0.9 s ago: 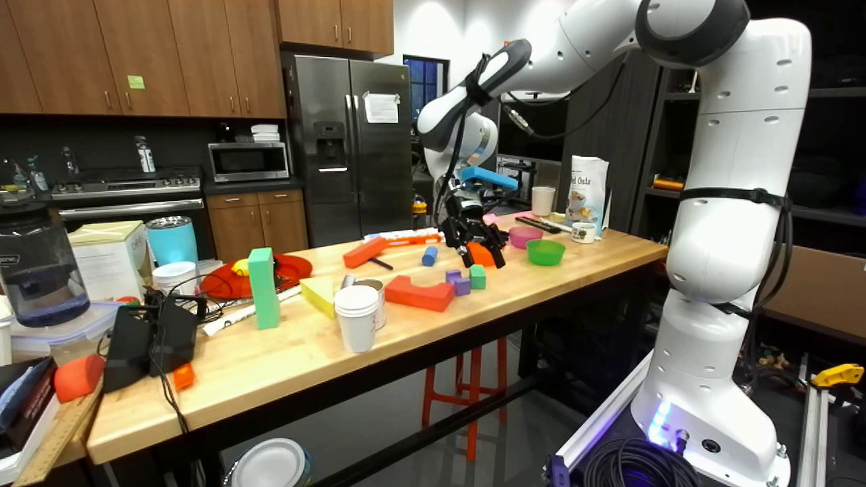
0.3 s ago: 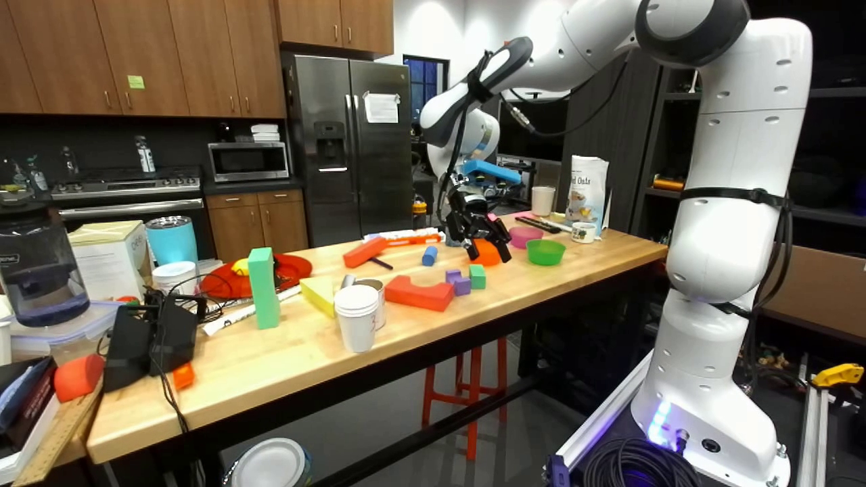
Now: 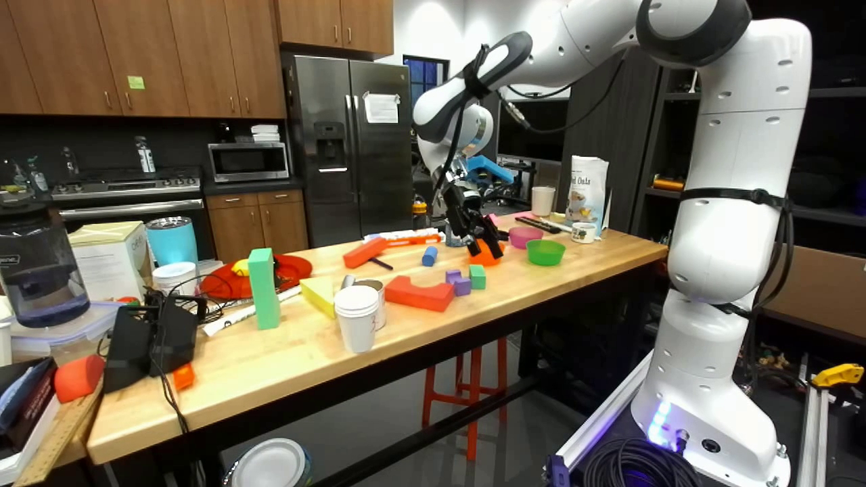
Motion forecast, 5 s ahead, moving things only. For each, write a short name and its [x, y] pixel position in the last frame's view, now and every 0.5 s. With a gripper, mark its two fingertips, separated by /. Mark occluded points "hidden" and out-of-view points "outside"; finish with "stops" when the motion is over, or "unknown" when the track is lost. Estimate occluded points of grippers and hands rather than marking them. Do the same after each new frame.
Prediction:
gripper: [499, 259]/[479, 256] [495, 240]/[488, 245] [485, 224]/[493, 238] [449, 246]/[470, 273] [402, 281]/[416, 322] [374, 298]/[382, 345] [378, 305]/[383, 350] [390, 303]/[394, 344] [405, 290]/[417, 326] [375, 261]/[391, 295] [370, 272]/[389, 304]

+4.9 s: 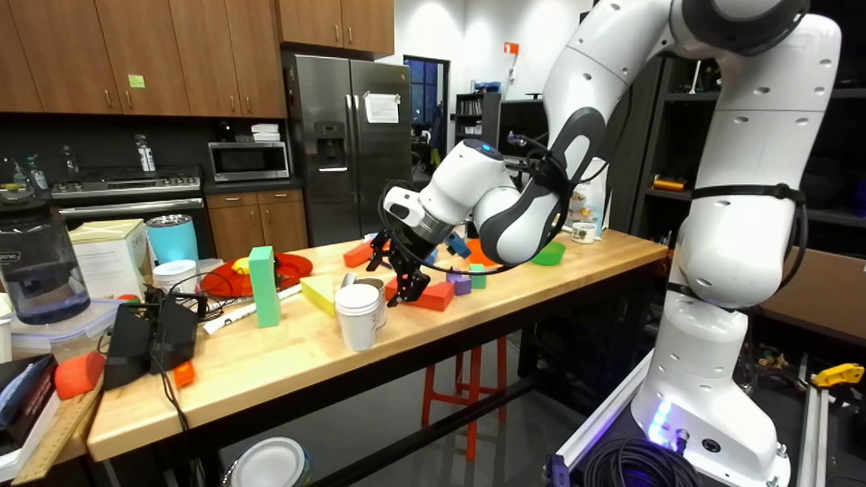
open tin can: [367, 304] [367, 304] [364, 305] [348, 312] [325, 322] [317, 323] stops
gripper: [369, 273]/[389, 306] [372, 242]/[390, 273] [375, 226]/[390, 257] [351, 263]/[370, 295] [365, 300]/[383, 332] [373, 303]/[388, 333] [384, 274]/[398, 302] [403, 240]/[423, 274] [410, 236]/[433, 277] [406, 235]/[425, 278] [406, 235]/[425, 277]

